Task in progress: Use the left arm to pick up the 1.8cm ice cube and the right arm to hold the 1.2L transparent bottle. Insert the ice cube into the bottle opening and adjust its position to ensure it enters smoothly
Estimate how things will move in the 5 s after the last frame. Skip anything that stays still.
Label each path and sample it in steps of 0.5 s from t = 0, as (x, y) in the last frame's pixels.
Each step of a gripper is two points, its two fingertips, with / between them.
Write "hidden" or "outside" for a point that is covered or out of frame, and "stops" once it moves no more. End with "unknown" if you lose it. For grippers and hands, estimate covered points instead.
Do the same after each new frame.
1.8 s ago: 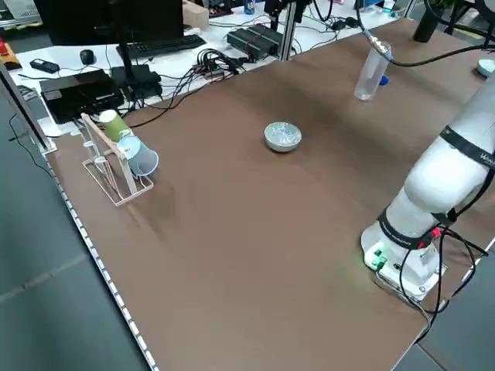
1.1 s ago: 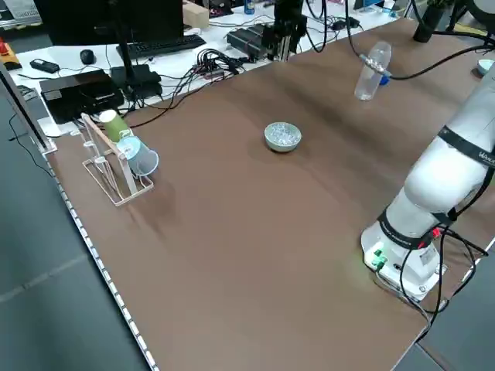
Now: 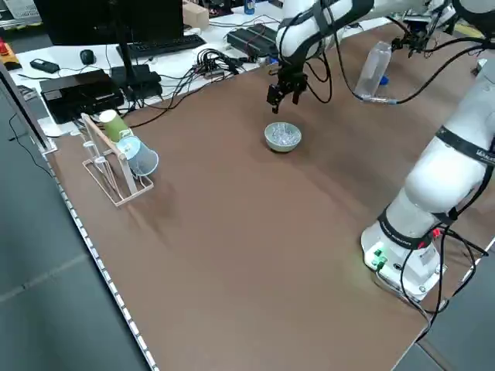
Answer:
black two-finger gripper: (275, 113)/(295, 104) (275, 122)/(295, 113) (275, 131)/(295, 122) (275, 141)/(295, 131) (275, 144)/(295, 134) (275, 144)/(295, 134) (275, 144)/(295, 134) (277, 144)/(293, 135) (279, 144)/(291, 136) (280, 143)/(290, 136) (278, 140)/(289, 133)

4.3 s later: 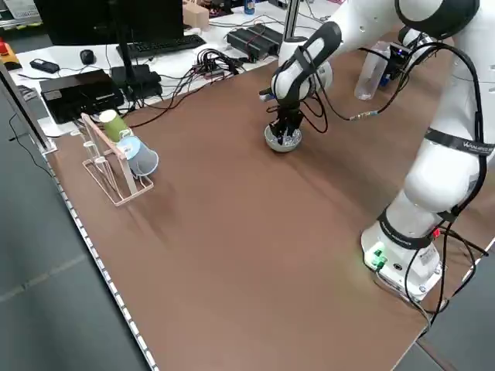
clear ice cube: (285, 140) (285, 137) (284, 135) (283, 126) (282, 116) (285, 94) (298, 69) (315, 49) (334, 37) (353, 26) (373, 31)
black two-finger gripper: (280, 144)/(290, 137) (279, 141)/(289, 134) (278, 139)/(288, 131) (277, 130)/(287, 122) (276, 119)/(286, 112) (279, 98)/(289, 90) (292, 74)/(301, 66) (309, 53)/(318, 46) (328, 41)/(337, 34) (347, 29)/(357, 22) (368, 32)/(377, 27)

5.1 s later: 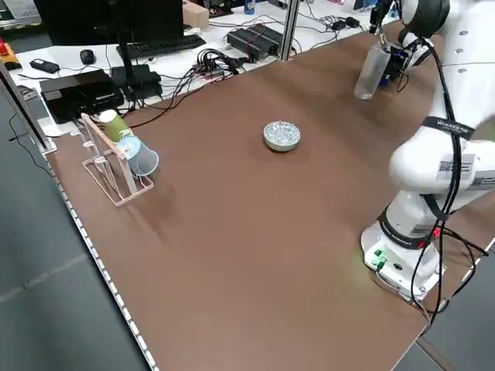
clear ice cube: (377, 32) (383, 34) (385, 36) (385, 38) (385, 39) (385, 40) (384, 48) (372, 82) (367, 96) stops
black two-finger gripper: (372, 33)/(381, 28) (379, 34)/(387, 29) (381, 36)/(390, 31) (381, 38)/(389, 34) (381, 39)/(390, 34) (382, 40)/(391, 35) (382, 41)/(392, 35) (381, 41)/(395, 34) (372, 35)/(390, 28) (365, 27)/(384, 20) (362, 20)/(381, 13)

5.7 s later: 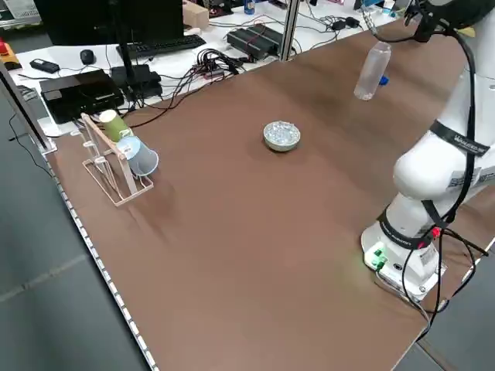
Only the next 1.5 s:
black two-finger gripper: (357, 9)/(377, 3) outside outside (264, 12)/(286, 5)

